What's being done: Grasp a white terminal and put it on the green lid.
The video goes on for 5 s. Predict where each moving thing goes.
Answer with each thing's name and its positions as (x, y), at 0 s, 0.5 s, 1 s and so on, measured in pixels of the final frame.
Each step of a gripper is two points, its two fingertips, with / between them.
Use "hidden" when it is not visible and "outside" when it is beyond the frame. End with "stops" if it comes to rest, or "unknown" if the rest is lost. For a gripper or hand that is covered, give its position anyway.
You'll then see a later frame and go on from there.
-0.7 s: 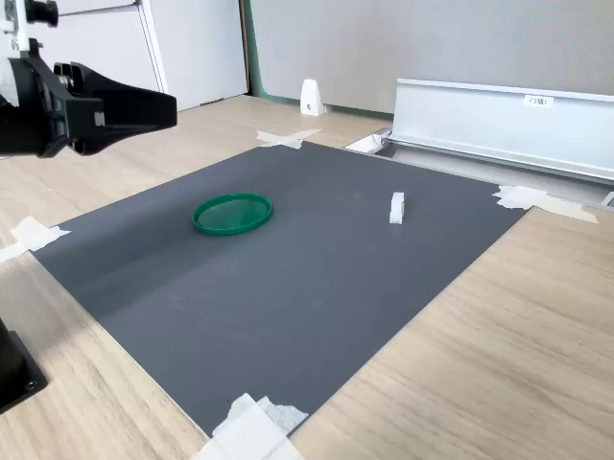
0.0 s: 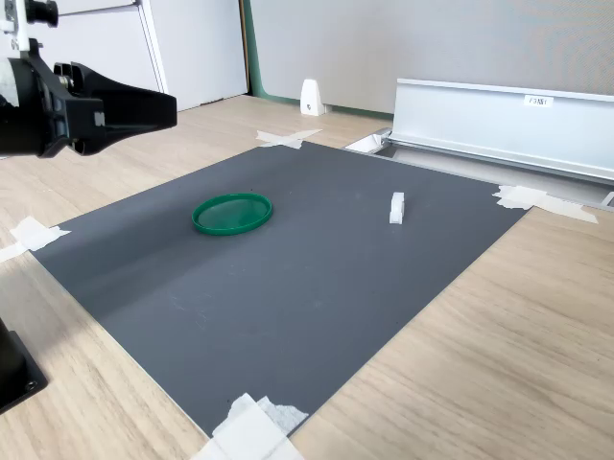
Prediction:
white terminal: (397, 208) (397, 208) (397, 208) (397, 208) (397, 208) (397, 208) (397, 208) (397, 208) (397, 208) (388, 192) (249, 169)
gripper: (165, 107)/(165, 107) (165, 107)/(165, 107) (165, 107)/(165, 107) (158, 41)/(158, 41) (174, 33)/(174, 33) (257, 116)/(260, 116) (327, 133)/(388, 133) (356, 176)/(416, 185) (362, 206)/(408, 216) (385, 197)/(395, 199) (253, 173)/(263, 174)

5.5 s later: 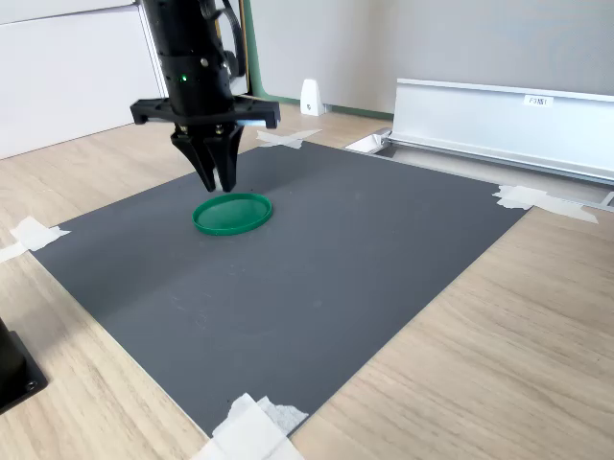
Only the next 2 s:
white terminal: (219, 176) (224, 196) (226, 202) stops
gripper: (217, 182)/(226, 183) (222, 206)/(232, 207) (202, 205)/(252, 209) (200, 109)/(229, 107) (181, 64)/(187, 62)

